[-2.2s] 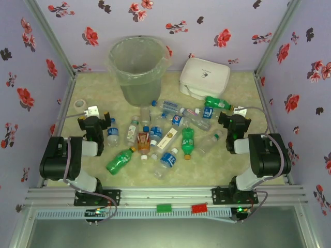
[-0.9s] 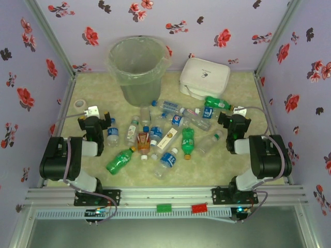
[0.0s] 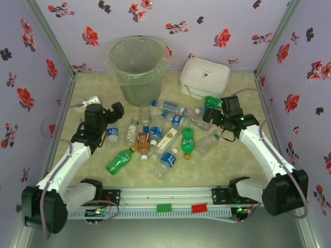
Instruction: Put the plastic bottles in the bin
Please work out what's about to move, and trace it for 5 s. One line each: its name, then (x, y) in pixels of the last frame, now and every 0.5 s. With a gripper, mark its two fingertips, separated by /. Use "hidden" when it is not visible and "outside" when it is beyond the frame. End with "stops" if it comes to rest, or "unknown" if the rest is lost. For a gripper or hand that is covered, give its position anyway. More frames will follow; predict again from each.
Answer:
clear bottle with green neck band: (209, 143) (211, 142) (212, 141) (209, 134) (201, 117) (194, 110) (192, 108) (169, 83) (140, 52) (127, 46) hidden
robot's left gripper: (102, 112)/(118, 105) (134, 110)/(150, 105) (145, 113)/(161, 111) (148, 111)/(164, 110) (160, 116)/(175, 119) (175, 120)/(188, 124) (186, 118)/(192, 120) (177, 113)/(183, 114) (141, 66)/(149, 66) (123, 59)/(132, 58) (121, 63)/(135, 62)
robot's right gripper: (209, 116)/(226, 122) (208, 139)/(223, 148) (204, 137)/(215, 147) (206, 133)/(213, 140) (193, 112)/(200, 118) (184, 110)/(190, 116) (184, 106)/(190, 112) (189, 93)/(200, 104) (205, 93)/(219, 103) (205, 105)/(221, 114) (205, 107)/(221, 116)

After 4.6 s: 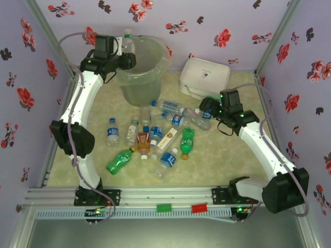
green bottle with yellow cap: (187, 143) (187, 143) (187, 143) (187, 143) (187, 143) (188, 143) (187, 137) (182, 119) (176, 110) (169, 105) (162, 101)
robot's left gripper: (124, 60)/(133, 60) (119, 62)/(136, 60) (115, 58)/(135, 57) (111, 85)/(131, 86) (138, 118)/(153, 116) (145, 115)/(160, 114) (149, 115)/(164, 114) (168, 115)/(181, 119) (174, 117)/(186, 121) (179, 116)/(187, 118) (171, 113)/(179, 115)
robot's right gripper: (205, 105)/(221, 114) (205, 108)/(221, 117) (200, 111)/(216, 117) (187, 118)/(204, 123) (184, 129)/(196, 133) (186, 136)/(196, 141) (186, 132)/(195, 136) (181, 104)/(189, 108) (177, 104)/(185, 108) (177, 104)/(185, 108) (190, 94)/(203, 102)

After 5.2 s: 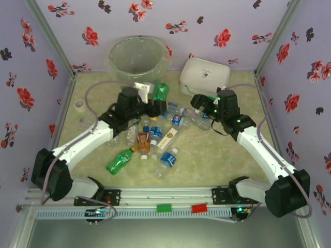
green bottle with yellow cap: (159, 99) (135, 55) (131, 47) (143, 71) hidden hidden hidden hidden hidden hidden hidden
Pepsi bottle with blue cap: (176, 120) (176, 120) (176, 120) (176, 120) (176, 120) (176, 120) (177, 120) (177, 120) (178, 112) (184, 107) (185, 104)
robot's left gripper: (158, 101)/(167, 103) (123, 52)/(135, 52) (128, 49)/(139, 49) (125, 54)/(143, 54) (118, 63)/(137, 64) (113, 107)/(131, 105) (115, 115)/(130, 110) (115, 114)/(130, 108) (118, 115)/(132, 109) (131, 112)/(144, 109) (164, 118)/(177, 121)
robot's right gripper: (194, 100)/(208, 108) (193, 113)/(208, 120) (192, 114)/(208, 120) (190, 115)/(207, 120) (185, 119)/(202, 119) (174, 122)/(188, 116) (173, 123)/(184, 116) (173, 125)/(182, 118) (173, 120)/(180, 116) (183, 109)/(190, 109) (183, 102)/(189, 105)

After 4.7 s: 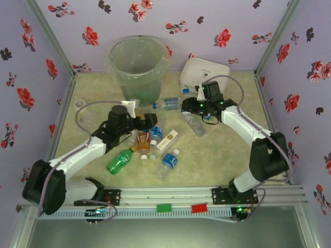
Pepsi bottle with blue cap: (187, 105) (184, 103) (182, 102) (181, 103) (174, 102) (159, 80) (149, 64) (143, 59) (138, 55) hidden hidden
robot's left gripper: (143, 116)/(157, 116) (171, 117)/(183, 120) (178, 113)/(189, 116) (182, 112)/(189, 114) (175, 111)/(182, 113) (161, 98)/(169, 100) (134, 53)/(144, 55) (132, 48)/(142, 50) (130, 57)/(146, 60) (126, 52)/(145, 56) (127, 93)/(144, 92)
robot's right gripper: (183, 106)/(189, 108) (183, 102)/(187, 105) (180, 101)/(184, 105) (179, 100)/(185, 105) (184, 94)/(196, 103) (195, 100)/(210, 107) (195, 108)/(210, 115) (197, 111)/(213, 117) (197, 112)/(213, 119) (196, 112)/(212, 117) (195, 109)/(212, 110)

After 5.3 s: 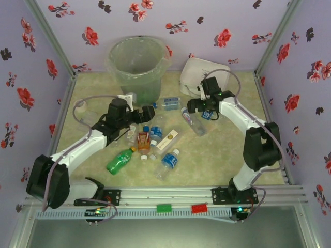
clear Ganten bottle with white cap: (194, 122) (194, 122) (194, 122) (193, 122) (193, 120) (197, 109) (199, 110) (198, 106) (195, 103) (192, 103) (190, 102)
robot's left gripper: (138, 111)/(153, 109) (135, 112)/(150, 108) (135, 113)/(150, 108) (136, 113)/(150, 108) (137, 111)/(152, 106) (148, 106)/(163, 105) (164, 108)/(176, 111) (172, 116)/(183, 122) (181, 114)/(191, 119) (189, 116)/(194, 118) (188, 115)/(193, 117)
robot's right gripper: (192, 108)/(209, 106) (189, 111)/(203, 106) (185, 116)/(196, 112) (185, 121)/(193, 118) (186, 118)/(192, 115) (190, 104)/(197, 104) (196, 101)/(202, 103) (195, 97)/(200, 100) (193, 93)/(197, 96) stops

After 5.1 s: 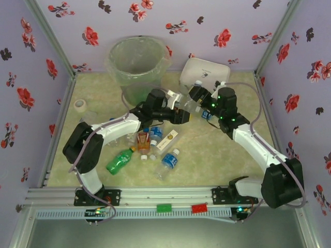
clear Ganten bottle with white cap: (189, 102) (162, 73) (135, 37) hidden hidden hidden hidden hidden hidden hidden hidden
green bottle with yellow cap: (121, 161) (121, 161) (121, 161) (121, 161) (121, 161) (121, 161) (121, 161) (121, 161) (125, 163) (125, 161) (127, 153)
robot's left gripper: (187, 114)/(192, 116) (162, 92)/(168, 93) (132, 48)/(140, 49) (129, 60)/(137, 61) (119, 54)/(139, 57) (100, 84)/(121, 85) (109, 143)/(127, 138) (112, 157)/(130, 154) (115, 164)/(133, 162) (121, 165)/(130, 164) (129, 151)/(136, 150)
robot's right gripper: (192, 90)/(200, 97) (202, 88)/(216, 96) (202, 103)/(217, 111) (204, 106)/(220, 113) (198, 105)/(213, 112) (193, 104)/(208, 110) (193, 108)/(207, 115) (191, 106)/(204, 113) (188, 106)/(202, 113) (188, 106)/(202, 113) (181, 101)/(193, 107)

